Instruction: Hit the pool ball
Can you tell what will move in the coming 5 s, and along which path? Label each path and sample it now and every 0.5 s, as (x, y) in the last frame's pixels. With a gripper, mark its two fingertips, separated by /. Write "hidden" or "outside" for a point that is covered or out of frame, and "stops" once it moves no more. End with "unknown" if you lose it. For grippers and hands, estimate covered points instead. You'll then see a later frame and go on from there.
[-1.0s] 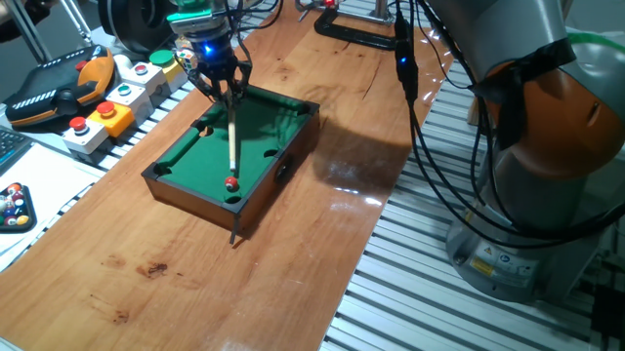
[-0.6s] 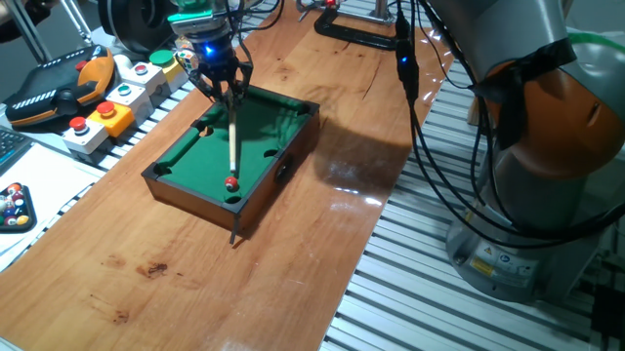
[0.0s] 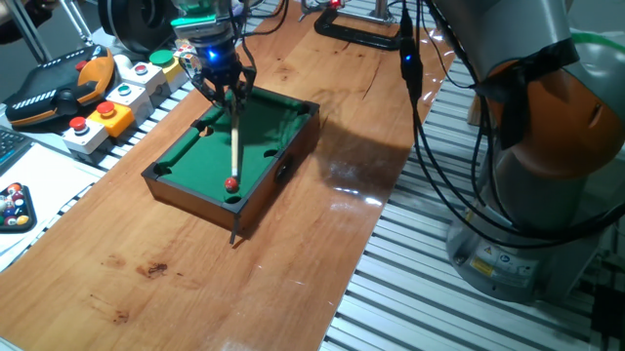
red pool ball: (231, 184) (234, 198) hidden hidden hidden hidden hidden hidden hidden hidden hidden
small wooden pool cue: (234, 130) (233, 129) (232, 128) (230, 124) (228, 119) (227, 113) (230, 112) (232, 113) stops
gripper: (232, 114)/(238, 113) (230, 112)/(236, 111) (230, 111)/(236, 111) (226, 107)/(233, 107) (224, 105)/(230, 104) (226, 99)/(232, 99) (230, 96)/(237, 96) (231, 98)/(238, 98) stops

